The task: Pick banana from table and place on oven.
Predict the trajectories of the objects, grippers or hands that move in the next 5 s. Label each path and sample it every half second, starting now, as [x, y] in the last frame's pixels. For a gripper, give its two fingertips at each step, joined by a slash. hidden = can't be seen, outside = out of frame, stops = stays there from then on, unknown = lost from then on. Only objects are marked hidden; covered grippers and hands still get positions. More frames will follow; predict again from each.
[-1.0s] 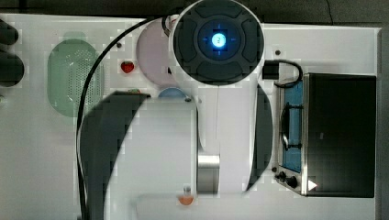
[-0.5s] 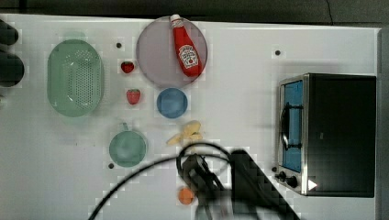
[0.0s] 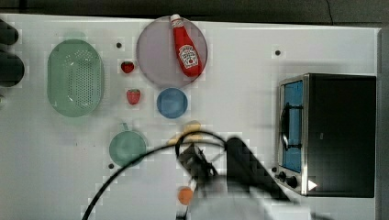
peeled yellow banana: [187, 135] [187, 135] [187, 135] [187, 135] hidden hidden hidden hidden hidden hidden [350, 126]
robot gripper: [198, 204]/[246, 204] [193, 169]/[234, 169] [189, 133]/[221, 133] [181, 126]/[207, 126] [176, 135]/[196, 135] [180, 135]/[193, 135] [192, 139]/[209, 139] [203, 143]/[224, 143] [247, 140]/[267, 140] [293, 136]/[311, 137] [339, 133]/[355, 134]

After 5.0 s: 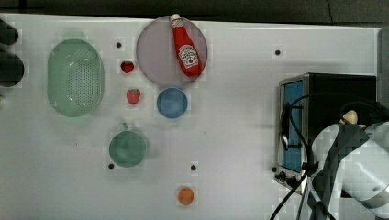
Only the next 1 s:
peeled yellow banana: [350, 126] [348, 133] [346, 141]
robot gripper: [342, 132]/[359, 134] [339, 138]/[361, 140] [335, 143]/[363, 146]

